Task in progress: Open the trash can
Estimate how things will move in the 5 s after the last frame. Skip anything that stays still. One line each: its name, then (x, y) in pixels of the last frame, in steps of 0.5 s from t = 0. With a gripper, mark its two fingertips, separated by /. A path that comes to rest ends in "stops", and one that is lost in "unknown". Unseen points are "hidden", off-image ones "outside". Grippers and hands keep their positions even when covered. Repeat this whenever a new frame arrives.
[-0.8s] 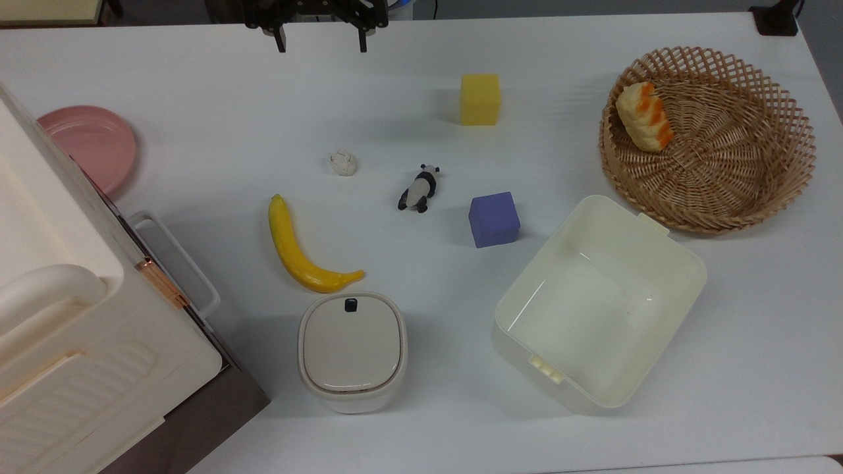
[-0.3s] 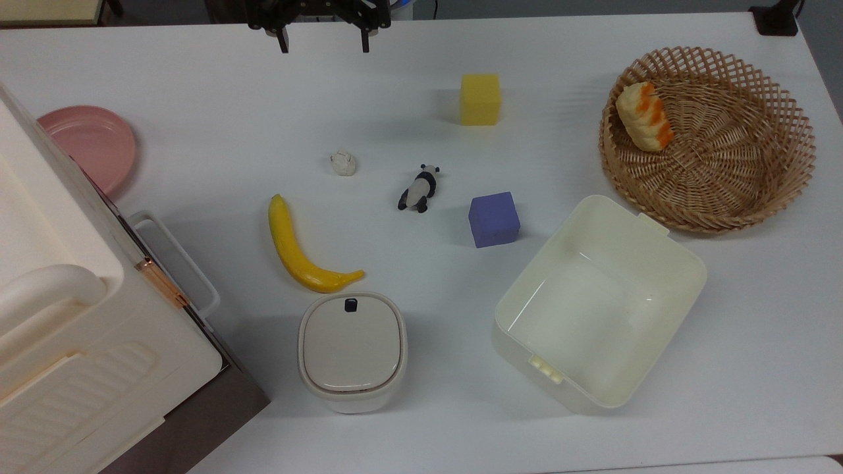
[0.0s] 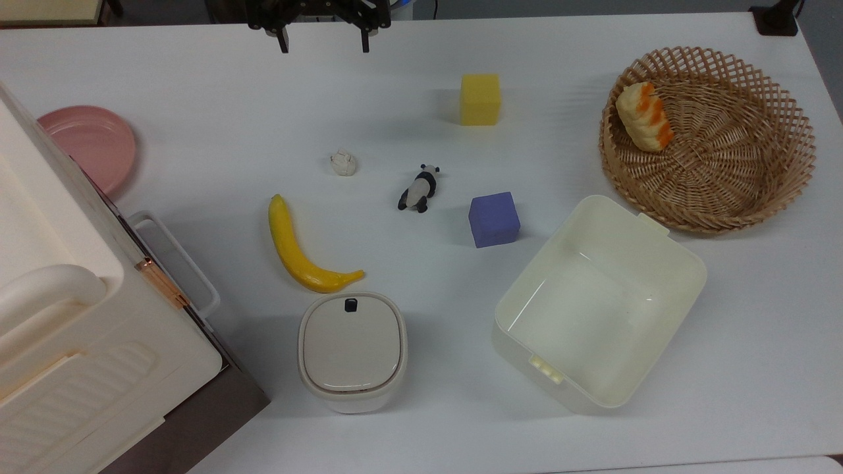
gripper: (291, 49)/(364, 48) (291, 49)/(364, 48) (291, 49)/(364, 48) (291, 49)/(364, 49) (297, 52)/(359, 51) (325, 56)/(338, 56) (330, 85)/(331, 85) (335, 187)/(335, 187) (347, 282)/(348, 282) (351, 302)/(351, 302) (350, 309)/(351, 309)

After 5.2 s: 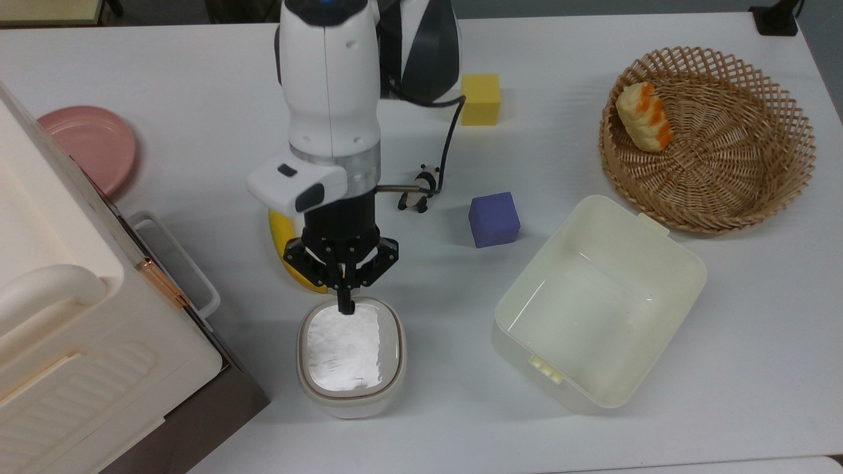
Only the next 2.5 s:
gripper: (347, 308)/(347, 308) (337, 202)/(337, 202) (331, 99)/(344, 99) (284, 51)/(358, 53) (271, 48)/(346, 51) (268, 46)/(343, 50)

